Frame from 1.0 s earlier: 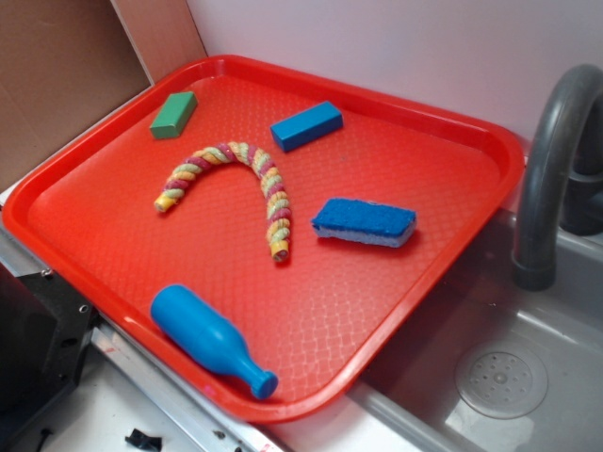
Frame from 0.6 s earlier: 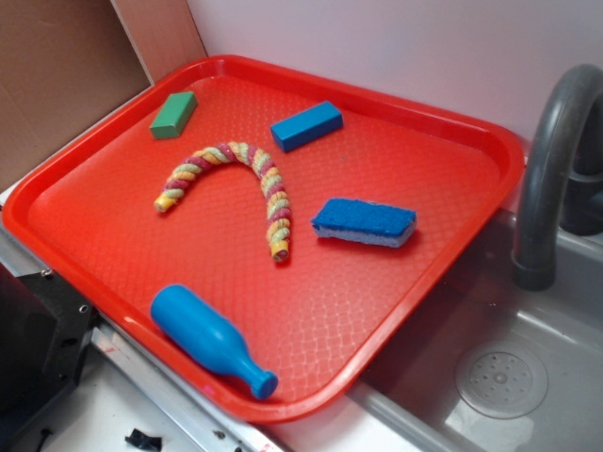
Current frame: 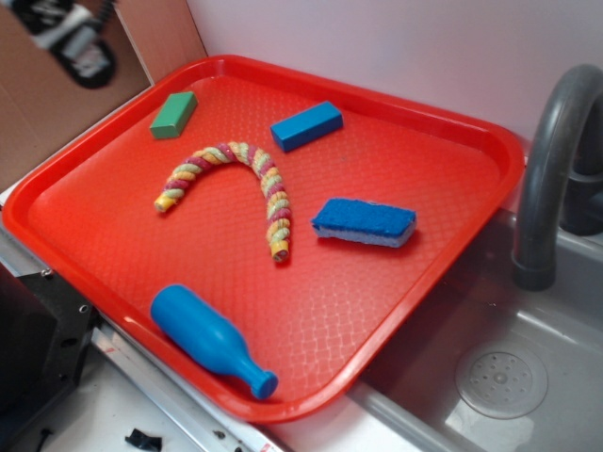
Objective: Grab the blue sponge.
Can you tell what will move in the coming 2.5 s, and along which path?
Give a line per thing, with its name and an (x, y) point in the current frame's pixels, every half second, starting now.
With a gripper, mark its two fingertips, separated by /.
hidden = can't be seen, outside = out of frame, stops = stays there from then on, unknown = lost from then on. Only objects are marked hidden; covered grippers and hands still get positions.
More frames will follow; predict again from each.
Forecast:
blue sponge: (364, 222) (364, 222) (364, 222) (364, 223) (364, 226) (325, 220)
robot's right gripper: (88, 43)/(116, 71) (248, 88)/(267, 140) (327, 136)/(335, 198) (376, 199)/(376, 260) (395, 216)/(389, 262) (334, 174)/(341, 210)

